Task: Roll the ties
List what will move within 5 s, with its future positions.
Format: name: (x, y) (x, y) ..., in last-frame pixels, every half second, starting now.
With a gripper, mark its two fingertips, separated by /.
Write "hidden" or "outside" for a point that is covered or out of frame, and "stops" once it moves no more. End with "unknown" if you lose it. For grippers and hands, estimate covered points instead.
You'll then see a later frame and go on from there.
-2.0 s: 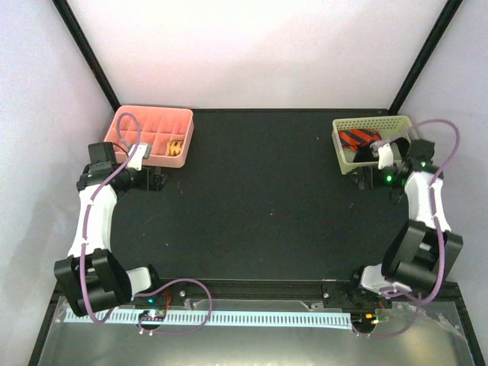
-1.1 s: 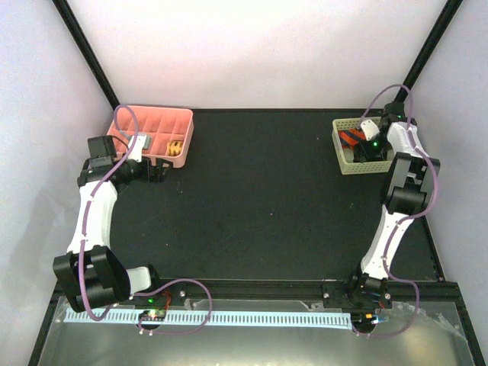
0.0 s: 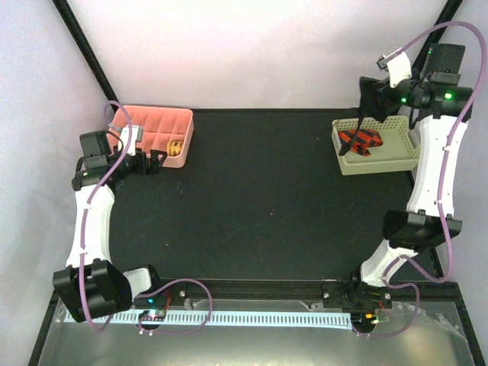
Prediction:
black tie: (369, 105) (314, 131) (294, 204) (292, 210) (292, 210) (293, 208) (302, 205) (307, 204) (310, 205) (308, 206) (300, 216)
left gripper: (159, 171)/(167, 154) (159, 173)/(170, 154) (164, 182)/(178, 163) (186, 196)/(207, 182) (189, 200)/(211, 188) (209, 214)/(230, 208) (239, 223)/(257, 221) (258, 226)/(279, 226) (271, 226)/(278, 225) (248, 221)/(252, 219) (231, 229)/(236, 226)
right gripper: (366, 93)/(368, 99) (329, 102)/(332, 109) (349, 171)/(355, 185) (322, 205)/(329, 217) (300, 218)/(310, 226) (308, 211)/(314, 217) (339, 190)/(343, 195) (349, 190)/(352, 194) (354, 193)/(358, 198) (357, 199)/(361, 205) (348, 202)/(353, 208)

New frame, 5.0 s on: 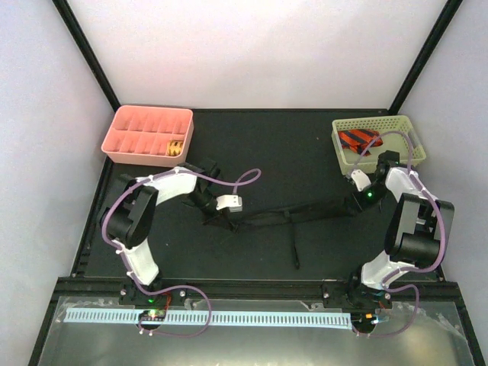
left gripper: (233, 230)/(236, 226) (213, 223)/(228, 222) (208, 227)/(225, 224) (206, 223)/(225, 217) (205, 224)/(224, 217) (205, 224)/(224, 217) (205, 214)/(226, 200) (211, 228)/(229, 219) (212, 231)/(231, 225) (209, 234)/(231, 227) (214, 240)/(232, 232)
right gripper: (348, 203)/(353, 208) (347, 194)/(358, 205) (313, 243)/(327, 245) (293, 264)/(308, 266) (308, 244)/(313, 246) (321, 214)/(326, 217) (327, 202)/(331, 206) (336, 209)/(340, 212) (338, 202)/(344, 206) (336, 200)/(347, 207) (331, 198)/(345, 204)

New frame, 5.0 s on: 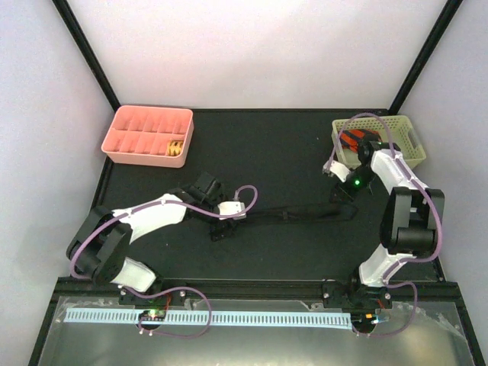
left gripper: (214, 240)/(233, 233) (216, 237)/(233, 232) (214, 236)/(233, 230) (211, 235)/(232, 229) (217, 234)/(235, 231) (226, 233)/(233, 230) (223, 232)/(232, 229) (201, 236)/(227, 230) (204, 235)/(229, 229) (207, 236)/(231, 228) (211, 234)/(236, 227)
right gripper: (331, 197)/(345, 204) (331, 207)/(345, 212) (332, 193)/(345, 200) (308, 173)/(323, 183) (291, 194)/(300, 203) (288, 206)/(297, 213) (286, 207)/(295, 214) (267, 208)/(276, 215) (240, 215)/(247, 222) stops

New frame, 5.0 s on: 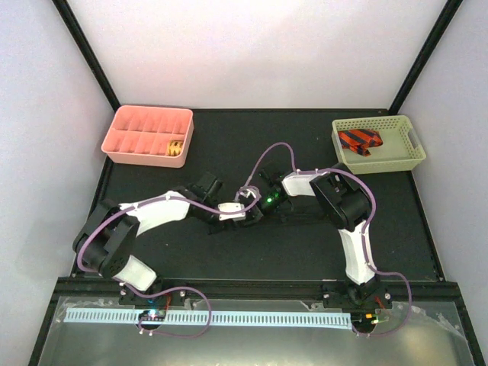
black tie: (299, 215) (299, 215) (303, 211) (306, 207) (309, 204) stops
left gripper: (211, 233)/(236, 227) (242, 224)/(248, 221) (246, 219)/(252, 216) (250, 214)/(257, 211) (255, 209)/(261, 205) (256, 208)/(263, 204) (257, 207)/(264, 204) (257, 207)/(264, 204) (257, 207)/(264, 204) (256, 208)/(264, 204) (251, 208)/(263, 205)
right gripper: (240, 219)/(246, 224) (243, 218)/(248, 223) (251, 211)/(255, 216) (258, 205)/(262, 210) (264, 202)/(268, 206) (267, 197)/(272, 201) stops

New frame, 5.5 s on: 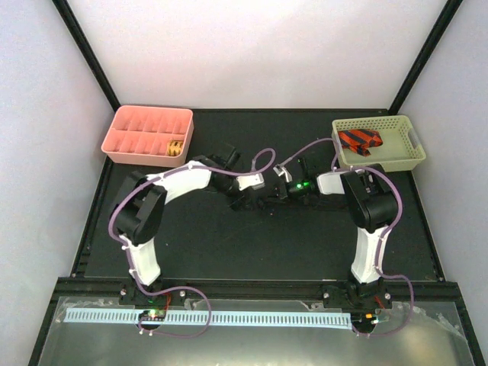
left gripper: (246, 209)/(262, 206) (244, 213)/(263, 207) (243, 217)/(264, 209) (248, 215)/(266, 205) (249, 210)/(267, 201) (247, 211)/(265, 202) (246, 213)/(263, 202) (228, 215)/(240, 204) (231, 214)/(245, 203) (240, 216)/(258, 205) (243, 211)/(260, 200)

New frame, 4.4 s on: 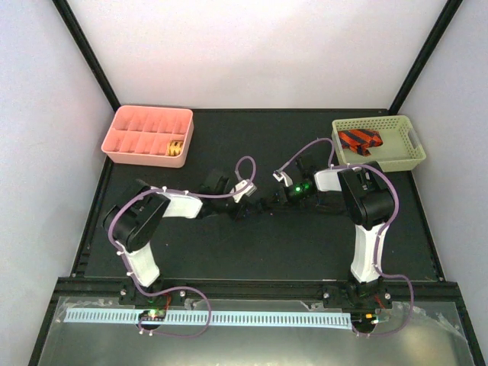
left gripper: (239, 218)/(257, 207) (242, 212)/(260, 200) (245, 211)/(263, 200) (246, 210)/(264, 201) (246, 211)/(263, 201) (243, 218)/(258, 207) (242, 220)/(260, 209) (242, 219)/(263, 209) (243, 219)/(266, 210) stops
right gripper: (270, 201)/(273, 204) (272, 197)/(276, 203) (276, 191)/(283, 199) (276, 189)/(284, 199) (274, 193)/(281, 201) (273, 198)/(278, 203) stops

